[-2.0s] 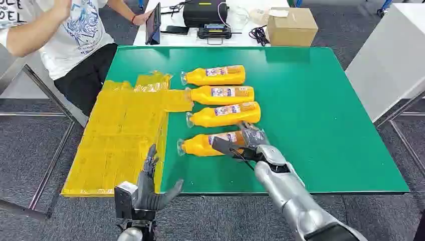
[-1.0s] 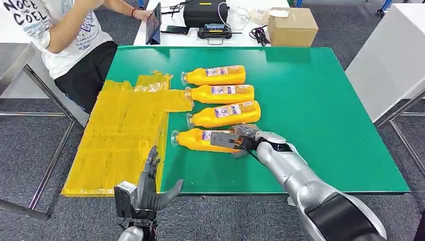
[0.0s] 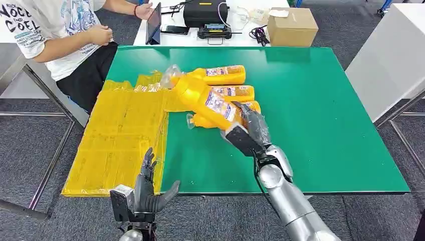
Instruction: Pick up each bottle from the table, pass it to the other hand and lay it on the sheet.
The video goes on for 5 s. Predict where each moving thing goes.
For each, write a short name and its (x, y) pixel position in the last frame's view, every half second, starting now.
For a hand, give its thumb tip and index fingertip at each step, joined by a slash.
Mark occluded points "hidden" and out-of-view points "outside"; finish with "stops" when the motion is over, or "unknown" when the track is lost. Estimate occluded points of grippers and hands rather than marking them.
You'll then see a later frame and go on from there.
orange detergent bottle: (205, 101) (231, 108) (188, 146) (168, 163) (163, 167) (159, 169) (160, 170) (151, 162) (116, 141) (118, 125) (119, 134)
orange detergent bottle: (224, 114) (224, 114) (224, 114) (224, 114) (229, 129) (234, 147) stops
orange detergent bottle: (220, 95) (220, 95) (220, 95) (220, 95) (220, 95) (220, 96) (228, 110) (230, 115) stops
orange detergent bottle: (214, 76) (214, 76) (214, 76) (214, 76) (214, 76) (214, 76) (214, 76) (214, 76) (228, 91) stops
left robot hand: (178, 182)/(151, 148) (180, 182)/(157, 148) (185, 182)/(161, 152) (186, 181)/(159, 158) (182, 180)/(156, 161) (178, 178)/(153, 163) (180, 178)/(154, 163) (171, 168)/(150, 144) (141, 143)/(113, 133) (125, 141)/(124, 105) (128, 148)/(128, 117)
right robot hand: (223, 133)/(235, 103) (236, 143)/(257, 114) (202, 180)/(216, 149) (186, 195)/(196, 163) (181, 198)/(191, 167) (177, 199)/(188, 169) (176, 200)/(184, 166) (173, 194)/(189, 152) (197, 176)/(202, 134) (208, 167)/(213, 116) (197, 164)/(220, 110)
human hand on the left: (108, 27)/(113, 31) (108, 28)/(113, 32) (109, 32)/(115, 36) (179, 98)/(188, 96) (197, 105)/(208, 100) (198, 93)/(211, 87) (203, 109)/(218, 103) (194, 62)/(207, 67) (209, 81)/(218, 84) outside outside
human hand on the right: (151, 3)/(154, 10) (152, 7)/(153, 13) (152, 11)/(151, 17) (152, 12)/(150, 19) stops

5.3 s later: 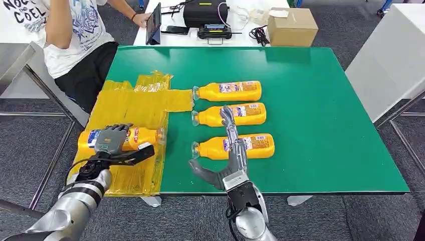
orange detergent bottle: (120, 139) (124, 142) (125, 143) (125, 143) (125, 143) (127, 115) (129, 86) (130, 80) stops
left robot hand: (129, 152)/(131, 125) (140, 156)/(142, 122) (146, 157)/(146, 121) (147, 152)/(143, 120) (124, 148)/(126, 113) (130, 142)/(118, 111) (136, 136)/(111, 109) (140, 137)/(110, 109) (143, 139)/(113, 111) (145, 139)/(117, 112) (146, 139)/(118, 112)
right robot hand: (191, 162)/(224, 107) (189, 162)/(220, 111) (188, 162)/(218, 114) (189, 162)/(212, 117) (197, 156)/(216, 123) (208, 157)/(217, 122) (220, 158)/(218, 121) (227, 162)/(220, 127) (239, 165)/(230, 131) (247, 166)/(238, 134) (249, 165)/(240, 135)
human hand on the left: outside outside outside outside (100, 94)/(98, 103) (104, 83)/(101, 93) (108, 73)/(103, 82) (109, 69)/(104, 79) (87, 96)/(86, 104) outside outside
human hand on the right: (152, 13)/(149, 22) (154, 17)/(150, 25) (154, 18)/(151, 26) (153, 17)/(150, 25) (152, 14)/(149, 23) (152, 14)/(149, 23) (152, 14)/(149, 23) (152, 14)/(149, 23) (141, 21)/(143, 20) outside (108, 65)/(106, 71)

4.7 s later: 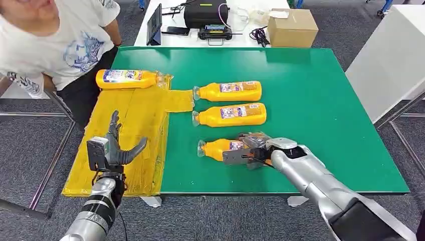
orange detergent bottle: (238, 150) (238, 149) (237, 150) (228, 145) (219, 140) (211, 135) (178, 150) (168, 155) (167, 156) (160, 152) (150, 147)
left robot hand: (145, 139)/(118, 112) (146, 139)/(118, 112) (147, 139)/(119, 112) (159, 147)/(137, 115) (171, 156)/(156, 118) (183, 164)/(175, 122) (188, 169)/(181, 126) (185, 168)/(178, 129) (183, 166)/(177, 136) (175, 160)/(166, 133) (166, 152)/(152, 127)
right robot hand: (249, 166)/(238, 134) (249, 164)/(240, 135) (248, 165)/(239, 136) (235, 163)/(236, 135) (222, 162)/(232, 133) (209, 160)/(229, 131) (188, 176)/(195, 142) (179, 182)/(183, 146) (178, 182)/(181, 145) (189, 172)/(195, 133) (202, 159)/(212, 118)
human hand on the left: outside outside outside outside outside (96, 112)/(93, 120) (98, 109)/(96, 118) outside (92, 118)/(89, 127) stops

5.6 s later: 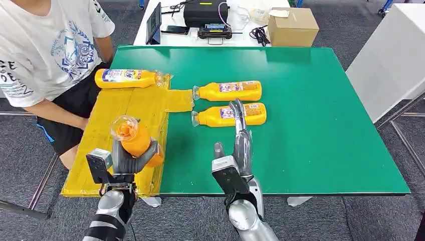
orange detergent bottle: (138, 141) (132, 140) (127, 140) (127, 141) (126, 142) (126, 143) (127, 145) (128, 148) (127, 144) (125, 125) (123, 107)
orange detergent bottle: (230, 115) (230, 115) (231, 118) (232, 129) (234, 141) (235, 149) stops
orange detergent bottle: (228, 91) (228, 91) (229, 92) (230, 94) (231, 97) (233, 107) (233, 119) stops
left robot hand: (155, 142)/(136, 120) (147, 151)/(144, 125) (141, 157)/(150, 129) (141, 157)/(149, 126) (141, 157)/(148, 124) (141, 158)/(147, 121) (144, 157)/(148, 123) (142, 142)/(143, 118) (126, 137)/(124, 110) (126, 132)/(104, 104) (125, 126)/(83, 98)
right robot hand: (218, 144)/(234, 101) (201, 144)/(229, 96) (187, 145)/(223, 92) (183, 148)/(217, 95) (179, 151)/(211, 98) (176, 153)/(206, 100) (175, 152)/(204, 101) (174, 155)/(201, 106) (179, 155)/(202, 110) (197, 156)/(215, 120) (214, 158)/(229, 130)
human hand on the left: (93, 123)/(90, 131) (153, 117)/(160, 118) (201, 113)/(215, 107) (200, 109)/(214, 102) (200, 106)/(212, 98) (199, 107)/(207, 104) (178, 91)/(183, 98) (95, 89)/(98, 96) (89, 106)/(87, 114) (95, 100)/(91, 110) (101, 94)/(96, 106)

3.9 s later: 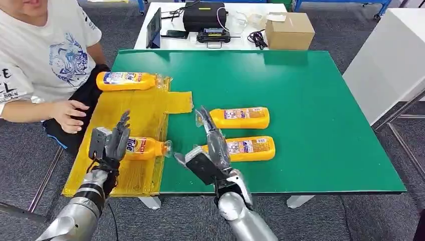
orange detergent bottle: (127, 147) (125, 129) (123, 111) (124, 101) (126, 96) (127, 92) stops
orange detergent bottle: (236, 150) (236, 150) (236, 150) (236, 150) (237, 151) (238, 152) (242, 149) (212, 146) (230, 119) (225, 123) (200, 133)
left robot hand: (126, 138)/(128, 111) (126, 133)/(108, 105) (125, 127)/(87, 100) (128, 126)/(83, 98) (132, 128)/(90, 100) (137, 129)/(96, 101) (142, 128)/(105, 99) (152, 128)/(117, 99) (160, 133)/(133, 103) (173, 142)/(155, 105) (187, 152)/(165, 118)
right robot hand: (176, 155)/(199, 109) (193, 156)/(213, 118) (211, 157)/(226, 128) (223, 159)/(235, 131) (231, 160)/(241, 131) (238, 162)/(245, 130) (250, 164)/(252, 137) (227, 166)/(225, 135) (234, 143)/(249, 112) (227, 149)/(244, 119) (207, 159)/(220, 129)
human hand on the left: (88, 107)/(86, 114) (94, 101)/(90, 111) (100, 95)/(95, 107) (96, 86)/(94, 96) (86, 74)/(88, 82) (79, 66)/(84, 71) (94, 101)/(94, 108) (92, 99)/(93, 107) (92, 98)/(93, 105) (92, 97)/(93, 104) (94, 99)/(95, 107)

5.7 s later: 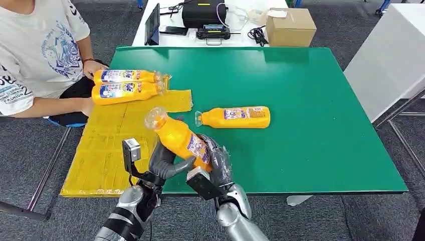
orange detergent bottle: (181, 140) (176, 144) (171, 148) (169, 152) (166, 149) (154, 139) (144, 127) (125, 128) (124, 138) (126, 140) (127, 141)
left robot hand: (195, 158)/(179, 120) (193, 160)/(181, 121) (189, 160)/(180, 126) (182, 160)/(177, 136) (180, 156)/(172, 133) (166, 143)/(156, 122) (150, 145)/(159, 116) (136, 146)/(146, 119) (135, 153)/(144, 128) (145, 153)/(147, 125) (157, 152)/(151, 119)
right robot hand: (193, 169)/(200, 136) (185, 172)/(194, 140) (180, 175)/(188, 142) (179, 177)/(182, 142) (180, 172)/(188, 134) (191, 151)/(212, 107) (204, 151)/(216, 99) (202, 152)/(210, 98) (197, 153)/(203, 100) (195, 153)/(198, 102) (193, 153)/(194, 105)

